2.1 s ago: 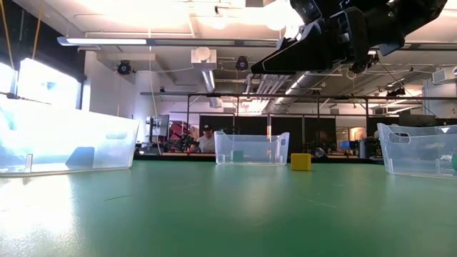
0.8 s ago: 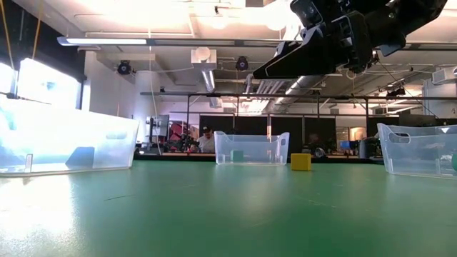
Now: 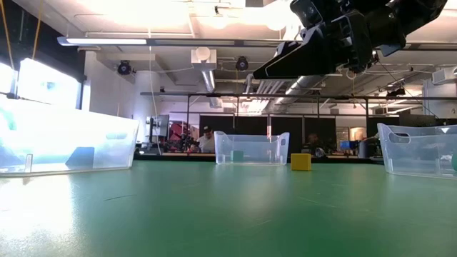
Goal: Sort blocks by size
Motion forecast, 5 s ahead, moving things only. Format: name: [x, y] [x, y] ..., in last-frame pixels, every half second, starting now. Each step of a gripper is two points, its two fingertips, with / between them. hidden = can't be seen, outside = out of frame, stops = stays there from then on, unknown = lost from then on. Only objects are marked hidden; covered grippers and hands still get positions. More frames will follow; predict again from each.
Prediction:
blue cylinder: hidden hidden hidden [128, 16] [200, 15] [201, 20] [216, 36] [217, 41] [269, 57] [398, 86] hidden
robot's left gripper: outside outside outside [174, 27]/[171, 14] [207, 18]/[205, 11] [207, 25]/[205, 19] [223, 46]/[221, 41] [223, 45]/[222, 40] [222, 71]/[221, 59] stops
robot's right gripper: [268, 71]/[256, 75] [268, 72]/[256, 77] [268, 82]/[258, 85] [286, 90]/[273, 95] outside/[279, 20] outside/[225, 16] [208, 5]/[202, 29] [211, 16]/[207, 29] [238, 27]/[234, 37] [383, 77]/[382, 81] [443, 145]/[447, 143]

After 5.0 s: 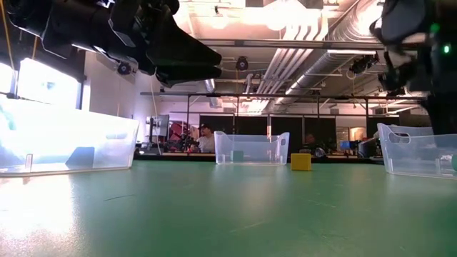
robot's left gripper: [221, 73]/[220, 60] [222, 74]/[222, 61] [221, 76]/[223, 64] [223, 81]/[229, 67] [196, 97]/[204, 97] [109, 113]/[114, 117] [82, 137]/[94, 140] [84, 154]/[97, 156] [87, 160]/[96, 161] [106, 144]/[111, 145] [191, 96]/[195, 94]
robot's right gripper: [443, 145]/[447, 143] [452, 161]/[456, 157] [423, 126]/[426, 127] [331, 76]/[332, 84] [303, 79]/[304, 87] [301, 99]/[301, 105] [300, 96]/[300, 103] stops

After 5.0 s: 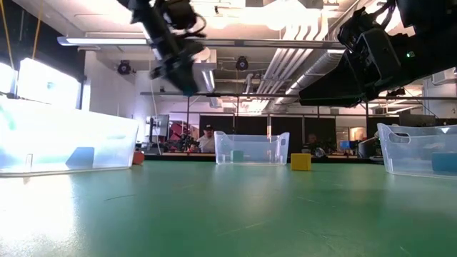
blue cube: [188, 89] [235, 124] [236, 138] [235, 150] [233, 156] stops
red cylinder: [134, 158] [141, 157] [150, 157] [156, 157] [161, 157] [159, 157] [154, 157] [148, 157] [141, 157] stops
robot's left gripper: [191, 96]/[195, 94] [232, 130]/[237, 128] [233, 146]/[239, 145] [229, 147]/[238, 146] [246, 120]/[252, 120] [231, 66]/[237, 62] [214, 63]/[220, 56] [211, 72]/[217, 66] [211, 73]/[216, 67] stops
robot's right gripper: [299, 95]/[300, 102] [299, 94]/[300, 101] [299, 95]/[300, 102] [299, 95]/[300, 102] [302, 103]/[303, 110] [303, 105]/[304, 111] [296, 99]/[298, 106] [287, 99]/[291, 108] [285, 101]/[290, 109] [286, 126]/[292, 125] [297, 143]/[301, 142]

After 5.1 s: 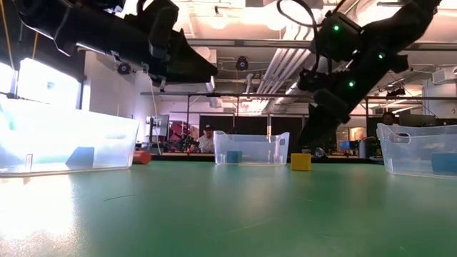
red cylinder: [140, 157] [146, 157] [150, 157] [154, 157] stops
yellow cube: [301, 162] [301, 162] [301, 162] [300, 161] [296, 156] [273, 145] [257, 140] [264, 156] stops
robot's left gripper: [212, 79]/[217, 73] [212, 78]/[218, 72] [213, 77]/[218, 70] [213, 76]/[218, 70] [213, 77]/[218, 70] [214, 74]/[219, 67] [214, 74]/[219, 68] [213, 74]/[219, 67] [212, 71]/[217, 63] [213, 68]/[217, 62] [216, 57]/[220, 51]
robot's right gripper: [297, 145]/[302, 145] [301, 153]/[306, 153] [300, 152]/[304, 153] [297, 160]/[301, 160] [290, 163]/[292, 163] [249, 95]/[253, 98] [248, 145]/[253, 145] [247, 135]/[254, 135] [280, 52]/[281, 53] outside outside

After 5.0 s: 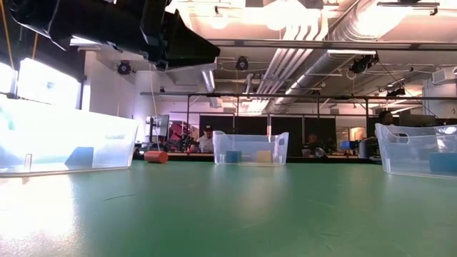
yellow cylinder: hidden hidden hidden hidden hidden hidden [440, 38] [451, 100] [452, 145] [451, 162] [451, 162]
robot's left gripper: [216, 58]/[220, 52] [216, 57]/[220, 51] [214, 65]/[217, 60] [214, 65]/[217, 60] [214, 65]/[217, 60] [214, 65]/[217, 60] [215, 65]/[217, 60] [215, 66]/[217, 60] [214, 66]/[217, 59] [212, 54]/[215, 43] outside
robot's right gripper: outside outside outside outside outside outside [447, 43]/[443, 46] outside outside outside [324, 9]/[311, 24]

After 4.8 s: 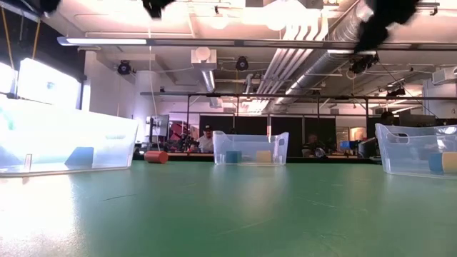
yellow triangular block: hidden hidden hidden hidden hidden hidden hidden hidden [119, 86] [80, 109] [50, 127]
robot's left gripper: outside outside outside outside outside outside outside outside [108, 90]/[117, 90] [38, 107]/[47, 105] [43, 131]/[51, 130]
robot's right gripper: [358, 53]/[353, 63] [316, 4]/[298, 16] [308, 37]/[289, 44] [313, 30]/[291, 36] [319, 25]/[294, 34] [319, 24]/[294, 35] [319, 24]/[294, 35] [319, 25]/[295, 36] [319, 25]/[295, 38] [335, 34]/[307, 48] [336, 30]/[308, 45]

